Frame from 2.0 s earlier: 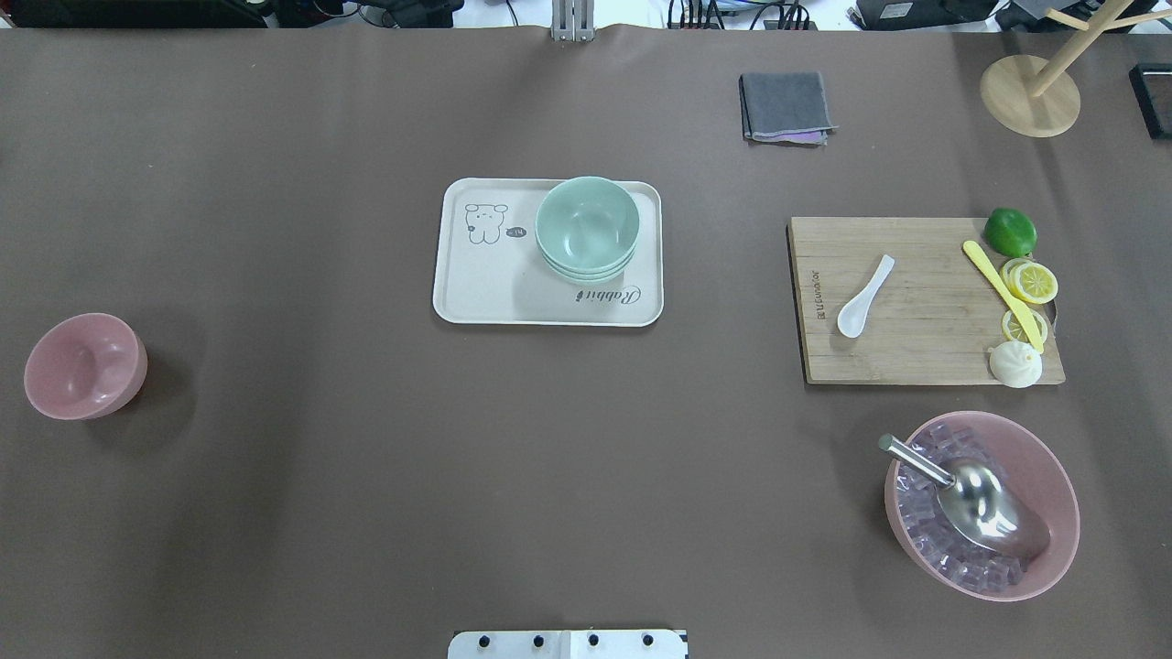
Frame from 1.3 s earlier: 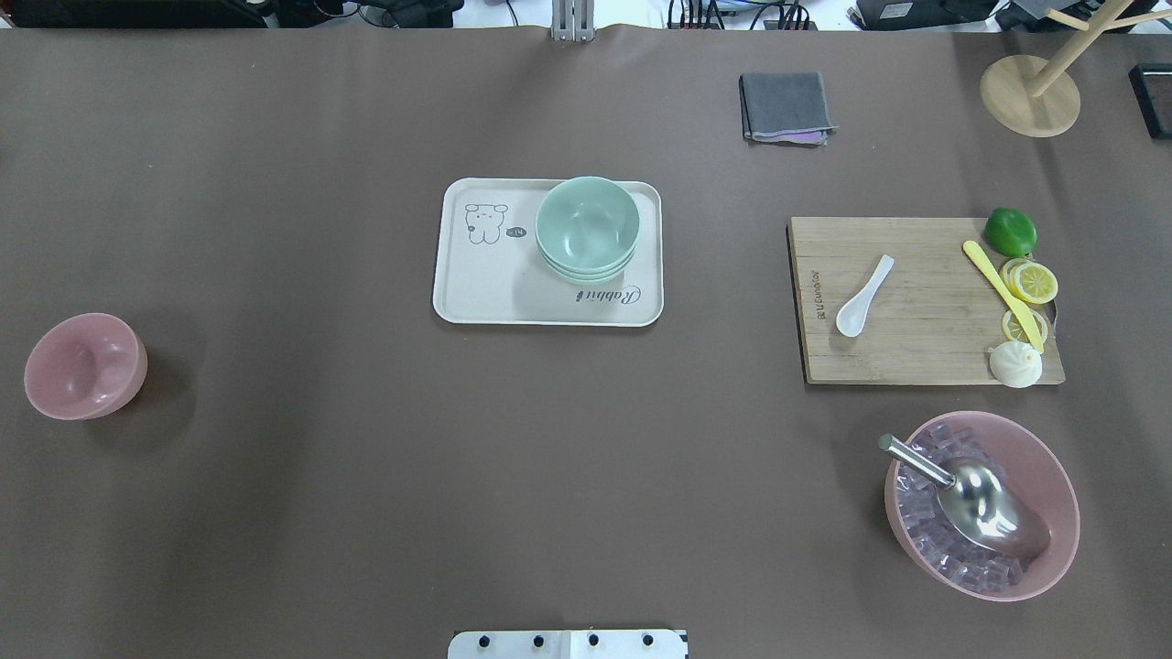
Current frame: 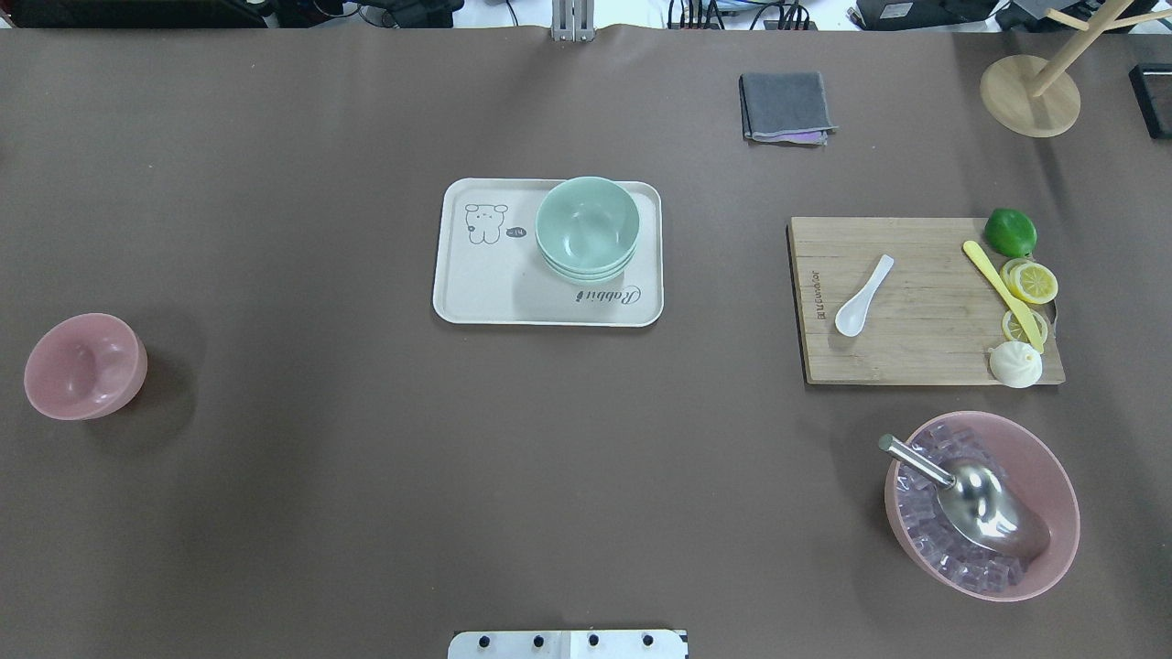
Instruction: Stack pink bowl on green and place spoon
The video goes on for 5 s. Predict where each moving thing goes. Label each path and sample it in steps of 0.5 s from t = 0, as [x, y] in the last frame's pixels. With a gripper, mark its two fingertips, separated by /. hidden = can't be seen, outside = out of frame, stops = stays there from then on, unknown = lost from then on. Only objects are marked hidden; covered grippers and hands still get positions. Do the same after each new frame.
small pink bowl: [84, 366] [84, 366] [84, 366] [84, 366] [84, 366] [92, 353] [144, 323] [266, 268] [413, 227] [541, 223] [582, 212]
robot's left gripper: outside outside outside outside/[3, 295] outside/[53, 338] [40, 326]/[57, 334] [87, 322]/[90, 323] [217, 243]/[220, 244] [381, 217]/[384, 217] [500, 222]/[504, 222] [529, 208]/[532, 207]
robot's right gripper: outside outside outside [1120, 277]/outside [1104, 281]/outside stops

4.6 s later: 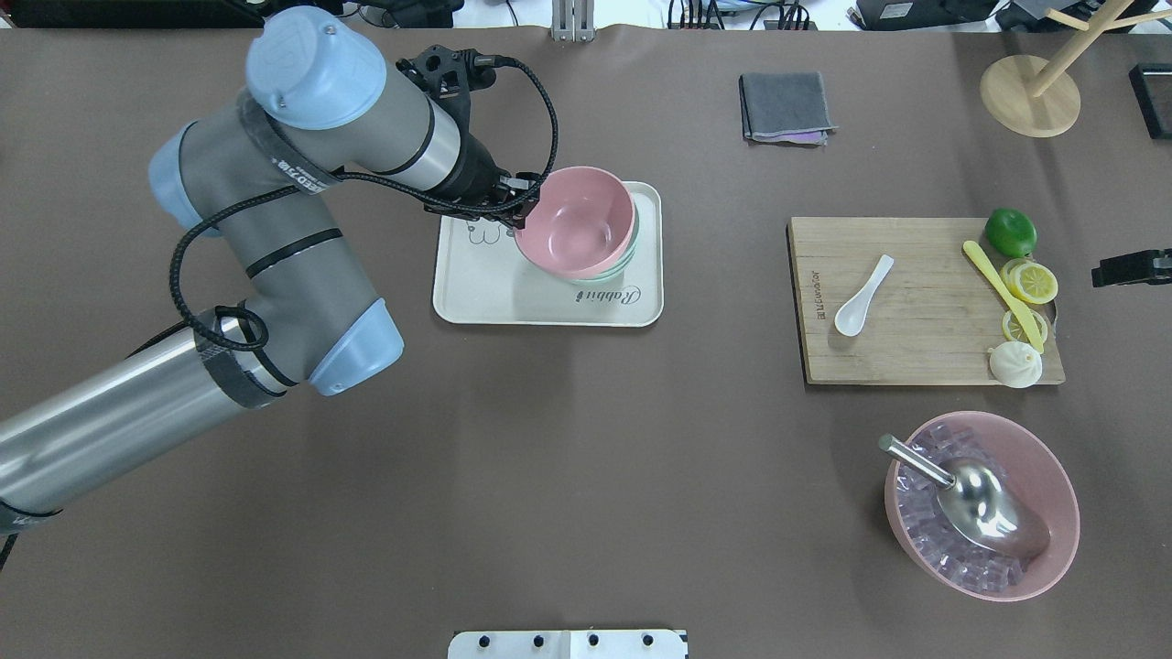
robot's left gripper: [515, 220]/[518, 219] [529, 205]/[533, 205] [533, 209]/[536, 209] [539, 215]/[543, 214] [536, 215]/[539, 215] [535, 217]/[538, 217] [526, 217]/[544, 218] [479, 211]/[545, 216] [285, 203]/[350, 222] outside/[51, 213] outside
robot's right gripper: [1100, 277]/outside [1100, 277]/outside [1100, 277]/outside [1100, 277]/outside [1100, 277]/outside [1099, 276]/outside [1099, 276]/outside [1096, 273]/outside [1044, 243]/[1118, 247] [932, 222]/[1003, 240] [860, 237]/[925, 259]

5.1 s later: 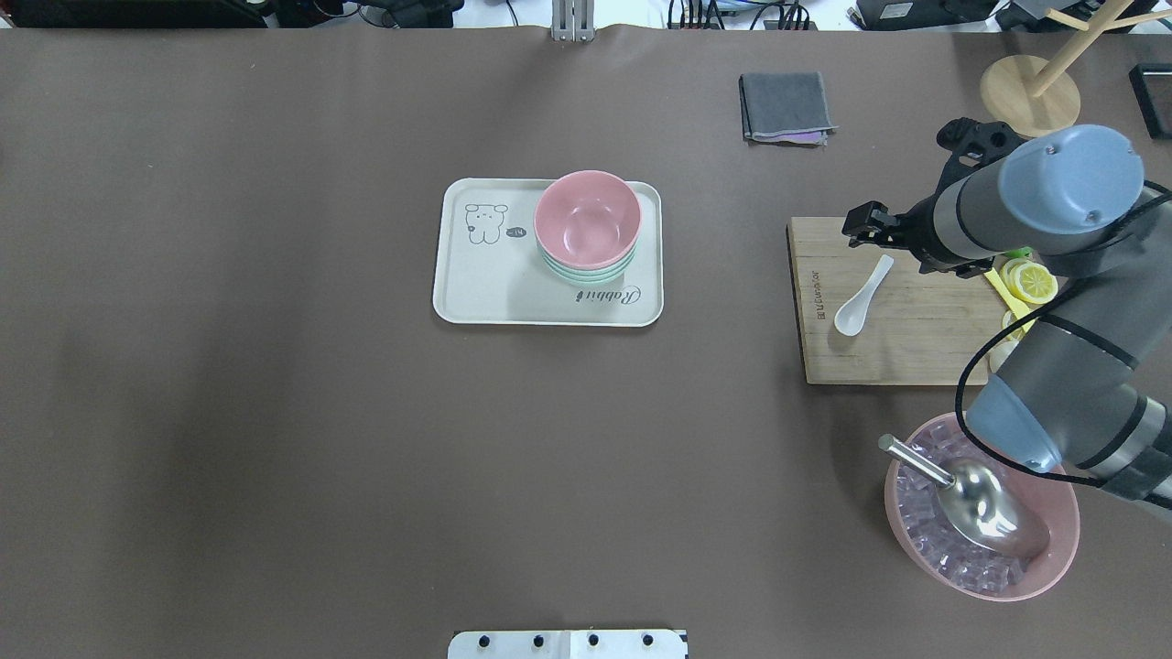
white ceramic spoon: [862, 298] [863, 300] [864, 302] [864, 304] [863, 303] [865, 304] [825, 274] [763, 226] [678, 183] hidden hidden
robot's right gripper: [857, 239]/[922, 263] [860, 262]/[910, 287] [861, 269]/[903, 290] [872, 276]/[892, 286] [869, 277]/[892, 288] [869, 277]/[886, 285] [852, 255]/[863, 261] [773, 195]/[784, 201] [681, 150]/[692, 157] [618, 166]/[628, 172] [609, 203]/[619, 208]

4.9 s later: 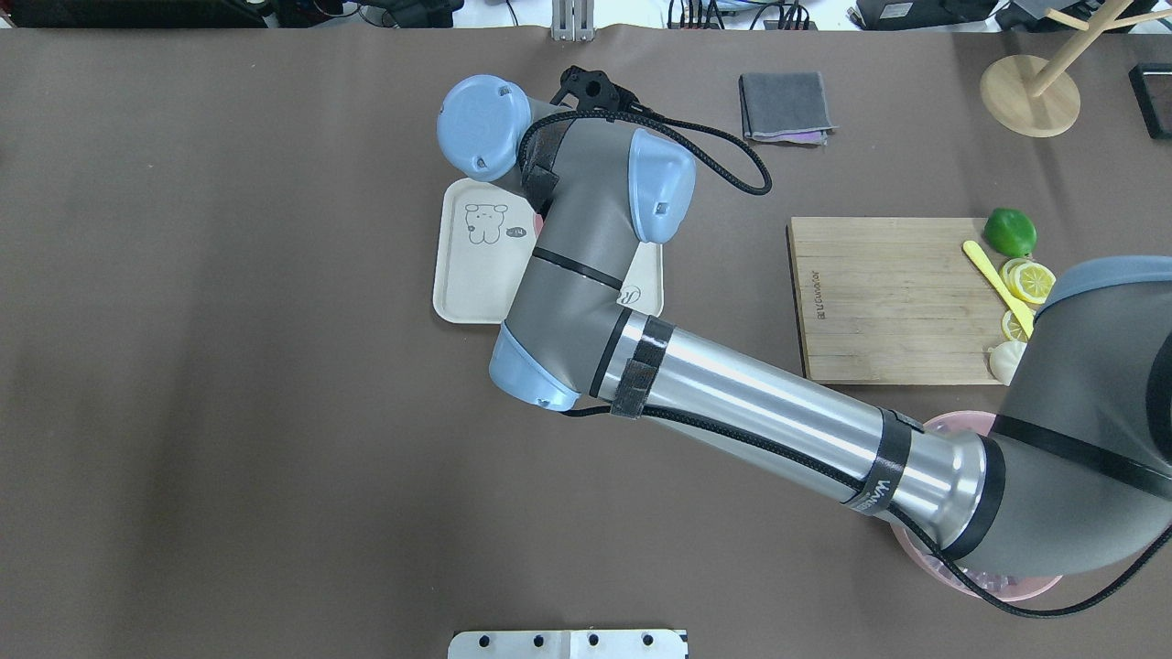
robot's right gripper: [608, 199]/[618, 205] [608, 204]/[621, 210] [583, 171]/[641, 198] [678, 124]/[749, 140] [876, 87]/[959, 83] outside outside outside outside outside outside

